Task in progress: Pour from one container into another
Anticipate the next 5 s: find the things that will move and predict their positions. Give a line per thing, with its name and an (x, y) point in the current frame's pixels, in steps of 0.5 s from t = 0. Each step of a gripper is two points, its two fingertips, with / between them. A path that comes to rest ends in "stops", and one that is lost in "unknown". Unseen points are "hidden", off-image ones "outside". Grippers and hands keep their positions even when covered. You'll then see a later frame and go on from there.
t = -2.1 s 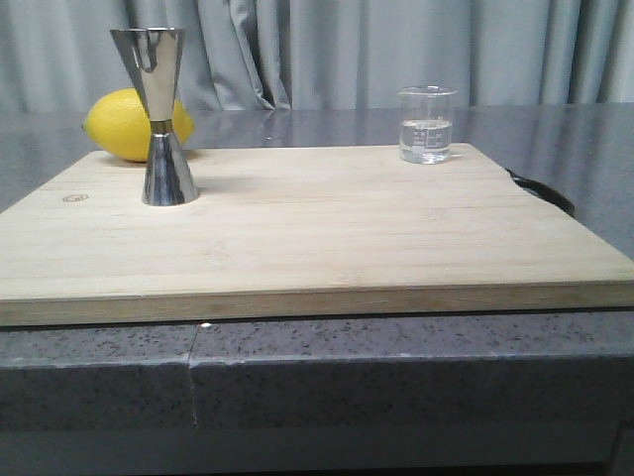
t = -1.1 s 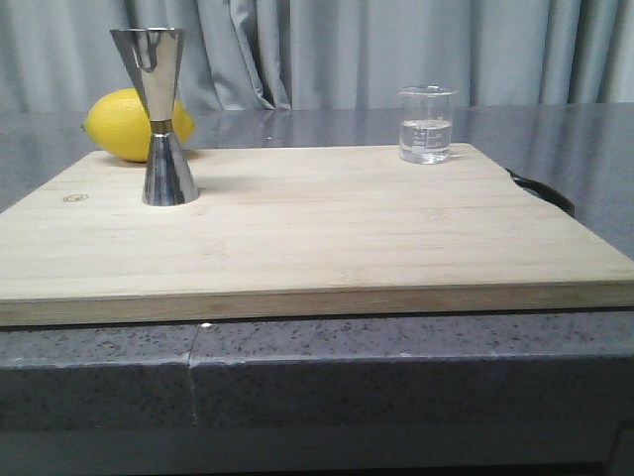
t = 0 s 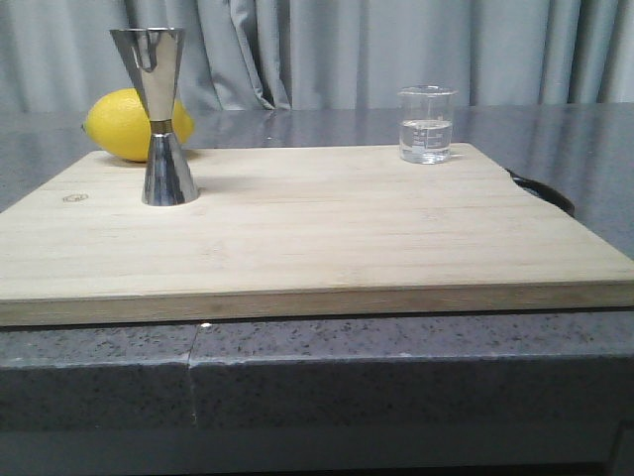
robot's left gripper: outside outside outside outside outside/(23, 34) (10, 70)/(71, 65) (125, 101)/(182, 100) (154, 124)/(210, 125) (164, 132)/(215, 133) (177, 125)/(227, 125) (177, 125)/(227, 125)
robot's right gripper: outside outside outside outside (565, 58)/(601, 62) (517, 71)/(580, 77) (506, 103)/(567, 107) (504, 95)/(565, 99) stops

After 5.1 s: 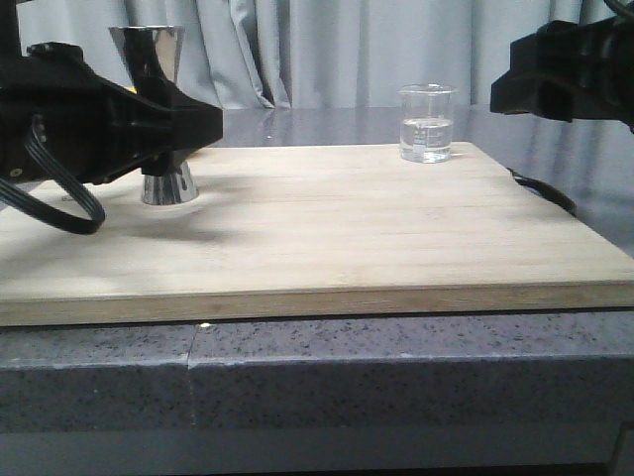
steel jigger: (160, 117) (160, 116) (161, 115) (179, 94) (199, 68) (201, 64) (201, 65) (201, 65) (201, 65) (201, 66) (213, 70)
small glass beaker: (427, 125) (427, 125) (427, 125) (427, 125) (427, 125) (427, 125) (427, 125) (427, 125) (428, 124) (431, 106) (432, 83)
robot's left gripper: (178, 125)/(226, 125) (190, 125)/(213, 125) (193, 124)/(208, 124) (200, 120)/(214, 120) (228, 73)/(242, 72) (228, 77)/(242, 76) (228, 77)/(242, 76) (228, 77)/(242, 76) (228, 77)/(242, 76) (228, 77)/(242, 76) (238, 79)/(251, 78)
robot's right gripper: (502, 94)/(564, 97) (502, 89)/(563, 92) (501, 88)/(563, 92) (471, 95)/(528, 94) (446, 117)/(499, 116) (423, 129)/(473, 127) (406, 131)/(453, 128) (395, 133)/(440, 130) (396, 131)/(432, 129) (395, 131)/(429, 128) (395, 49)/(432, 41)

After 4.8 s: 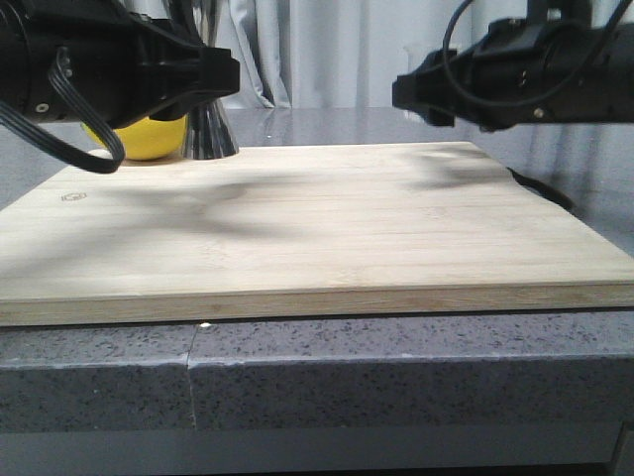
steel jigger: (202, 66) (230, 75) (265, 77) (284, 81) (290, 84) (293, 87) stops
robot's left gripper: (231, 77)/(245, 77) (259, 88)/(272, 87) (297, 92)/(309, 90) (317, 100)/(329, 99) (320, 96)/(332, 95) (324, 102)/(336, 101) stops
robot's right gripper: (400, 92)/(437, 88) outside outside outside outside outside outside outside outside outside outside

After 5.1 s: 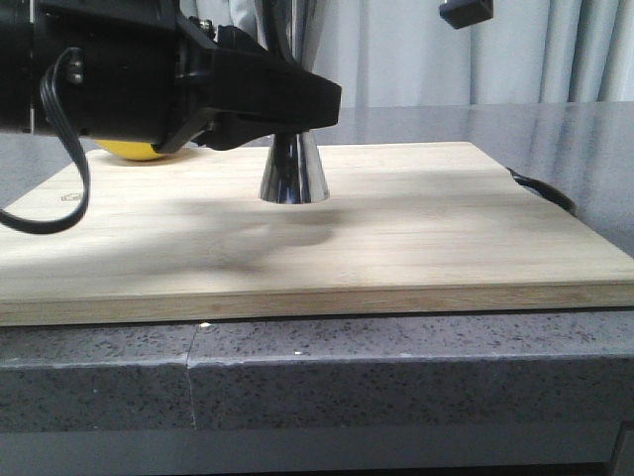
steel jigger: (293, 91) (293, 92) (292, 95) (290, 99) (288, 103) (287, 104) (287, 104) (287, 104) (287, 104) (283, 101) (279, 89)
robot's left gripper: (323, 106)/(335, 105) (323, 106)/(335, 106) (324, 108)/(336, 107) (324, 108)/(335, 108) (318, 121)/(330, 121) (318, 121)/(329, 121) (318, 121)/(329, 121) (318, 121)/(329, 121) (318, 121)/(329, 121) (318, 121)/(329, 121) (311, 108)/(323, 108)

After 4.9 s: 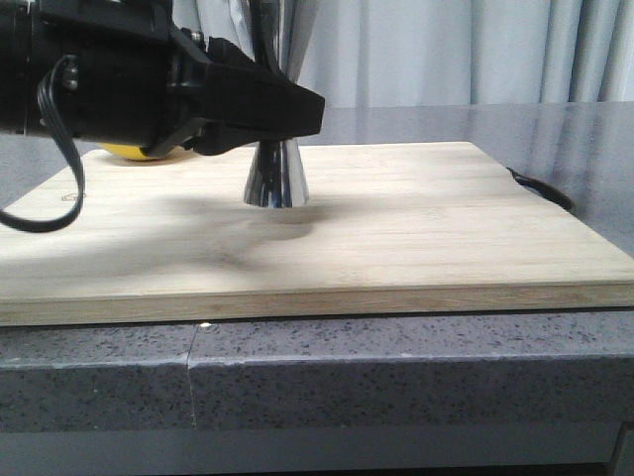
steel jigger: (277, 98) (282, 73) stops
small glass beaker: hidden (442, 23) (418, 80) (413, 107) (409, 118) (405, 127) stops
robot's left gripper: (310, 116)/(321, 116) (312, 81)/(324, 81) (311, 84)/(323, 84) stops
robot's right gripper: outside (425, 32)/(457, 29) (386, 105)/(411, 98) (383, 127)/(407, 120) (376, 139)/(399, 131) (376, 141)/(399, 132) (379, 143)/(403, 134) (380, 143)/(403, 134) (375, 145)/(399, 136) (365, 127)/(407, 117) (366, 37)/(411, 28)

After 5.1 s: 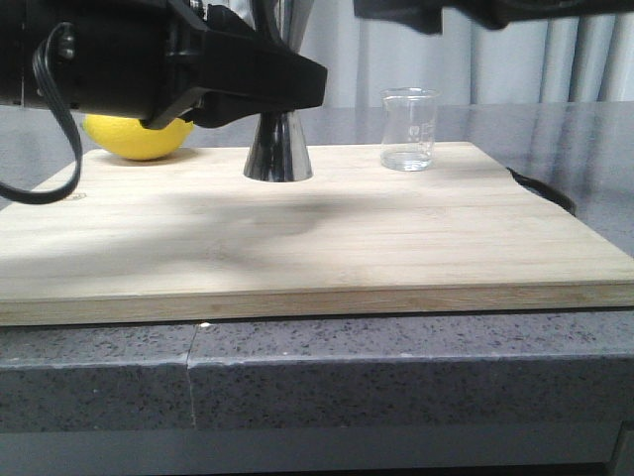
steel jigger: (279, 72) (222, 59) (195, 63) (197, 82) (204, 97) (210, 111) (214, 116) (215, 114) (216, 112) (217, 115) (227, 117)
robot's left gripper: (308, 86)/(319, 86) (250, 70)/(260, 69) (227, 72)/(237, 72) (225, 92)/(234, 93) (221, 80)/(231, 80) (237, 119)/(246, 120) (249, 128)/(258, 130) (247, 124)/(256, 127) (247, 124)/(256, 126) (248, 124)/(257, 127) (261, 132)/(270, 134)

